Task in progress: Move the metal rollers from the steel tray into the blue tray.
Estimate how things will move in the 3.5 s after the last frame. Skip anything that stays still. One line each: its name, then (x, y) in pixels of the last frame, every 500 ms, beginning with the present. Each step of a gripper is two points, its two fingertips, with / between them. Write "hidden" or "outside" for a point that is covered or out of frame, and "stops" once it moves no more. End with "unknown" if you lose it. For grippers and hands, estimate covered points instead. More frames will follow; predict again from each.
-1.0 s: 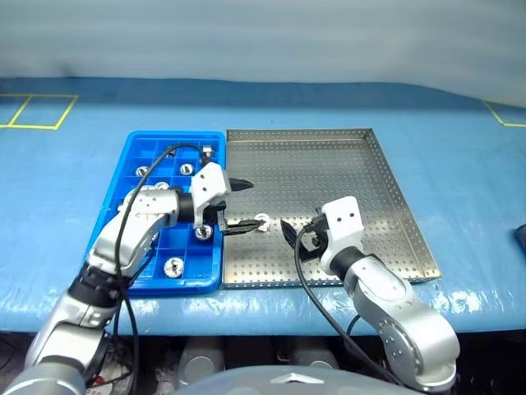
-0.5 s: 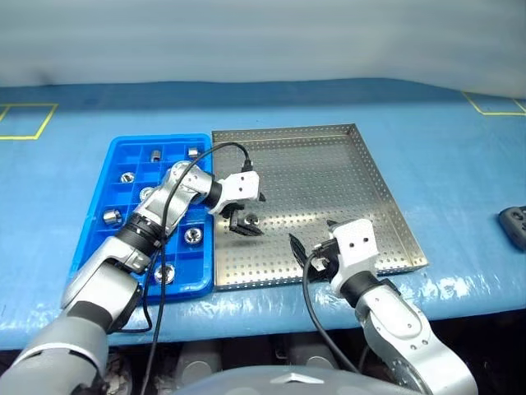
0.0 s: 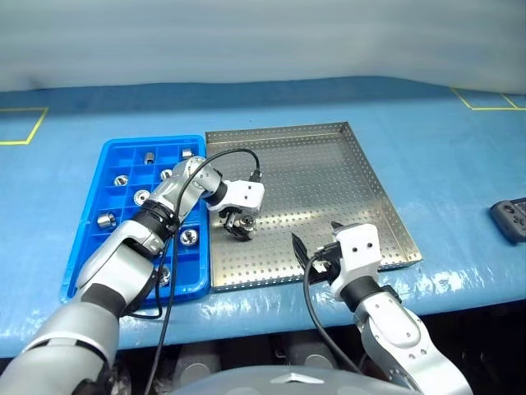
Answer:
metal roller: (247, 223) (245, 202) (216, 199) (187, 196) (180, 206) hidden hidden hidden
left gripper: (252, 216)/(250, 239) (253, 197)/(248, 213) (221, 192)/(222, 208) (188, 187)/(197, 203) (182, 191)/(197, 213) (200, 184)/(218, 213) (215, 181)/(237, 208) (214, 186)/(241, 207)
right gripper: (292, 233)/(331, 222) (285, 227)/(324, 214) (268, 228)/(304, 211) (251, 229)/(285, 207) (249, 231)/(283, 209) (264, 228)/(298, 208) (282, 219)/(317, 203) (288, 211)/(323, 200)

